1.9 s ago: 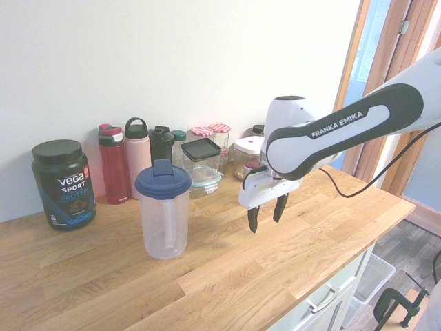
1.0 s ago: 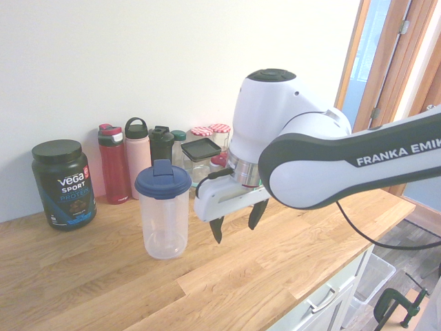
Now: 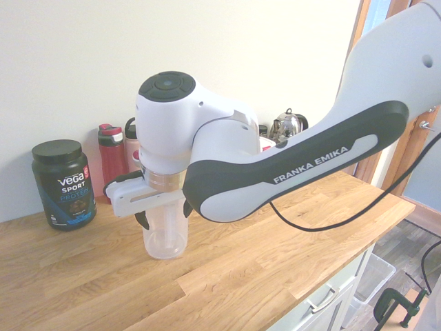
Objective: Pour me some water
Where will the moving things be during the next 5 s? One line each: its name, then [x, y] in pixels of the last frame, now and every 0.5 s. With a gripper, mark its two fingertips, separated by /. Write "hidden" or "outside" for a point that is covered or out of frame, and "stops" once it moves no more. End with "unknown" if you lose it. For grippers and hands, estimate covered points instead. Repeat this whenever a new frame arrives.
clear pitcher with blue lid: [164, 210] [163, 210] [163, 210] [162, 212] [167, 199] [210, 192] [265, 187] [299, 188] [321, 183] [321, 158] [313, 152]
robot gripper: [148, 230]/[186, 217] [149, 229]/[180, 220] [157, 230]/[175, 226] [166, 229]/[178, 226] [175, 217]/[188, 212] [224, 205]/[233, 199] [286, 193]/[291, 188] [322, 191]/[324, 185] [343, 184]/[344, 178] [342, 151]/[341, 146] [331, 142]/[330, 137]

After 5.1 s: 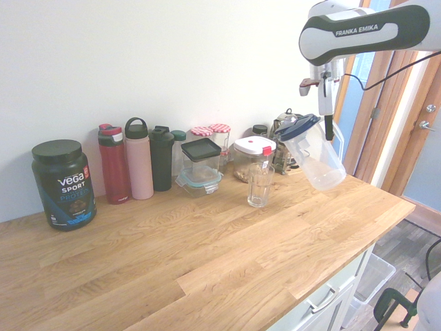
clear pitcher with blue lid: [312, 152] [300, 166] [299, 172] [309, 174] [314, 185] [300, 194] [226, 186] [189, 192] [171, 204] [158, 213] [158, 215]
robot gripper: [329, 141]/[329, 137] [312, 154]/[314, 150] [310, 159]/[313, 154] [325, 164]/[326, 159] [333, 178]/[335, 174] [318, 197]/[323, 192] [240, 202]/[249, 195] [199, 211]/[210, 204] [177, 222]/[189, 216] [162, 230]/[175, 225] [162, 233]/[175, 228]

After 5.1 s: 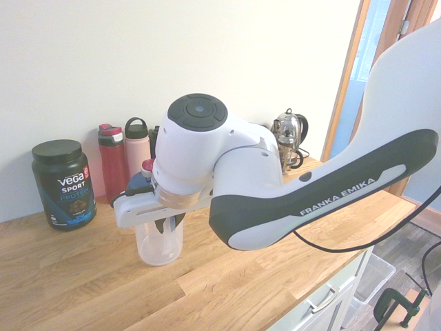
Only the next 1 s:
robot gripper: [162, 234]/[174, 228] [158, 236]/[180, 229] [171, 257]/[202, 238]

